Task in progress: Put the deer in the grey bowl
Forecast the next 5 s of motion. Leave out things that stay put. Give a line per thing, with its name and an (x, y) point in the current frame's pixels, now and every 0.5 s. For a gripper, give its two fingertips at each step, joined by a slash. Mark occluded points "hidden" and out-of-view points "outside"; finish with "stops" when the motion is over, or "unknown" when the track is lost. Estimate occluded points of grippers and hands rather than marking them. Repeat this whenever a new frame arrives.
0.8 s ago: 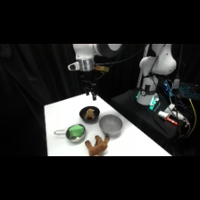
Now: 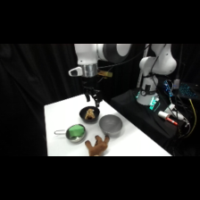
brown plush deer: (98, 148) (98, 148) (98, 148) (98, 148) (98, 148) (98, 148) (95, 146) (90, 143) (85, 140) (84, 127) (93, 116)
black robot gripper: (88, 101)/(97, 106) (88, 113)/(99, 120) (89, 126)/(100, 133) (90, 136)/(101, 144) (91, 140)/(102, 147) (92, 144)/(102, 151) (92, 143)/(100, 149) (91, 136)/(97, 142) (89, 129)/(94, 135) (89, 116)/(93, 120) (97, 108)/(101, 112)

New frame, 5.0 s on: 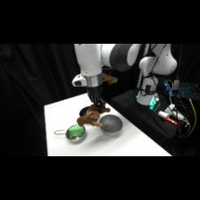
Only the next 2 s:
brown plush deer: (93, 116) (102, 117) (104, 119) (106, 122) (108, 125)
black robot gripper: (97, 108)/(101, 112) (105, 109)/(109, 113) (106, 111)/(112, 115) (106, 112)/(114, 117) (106, 113)/(116, 119)

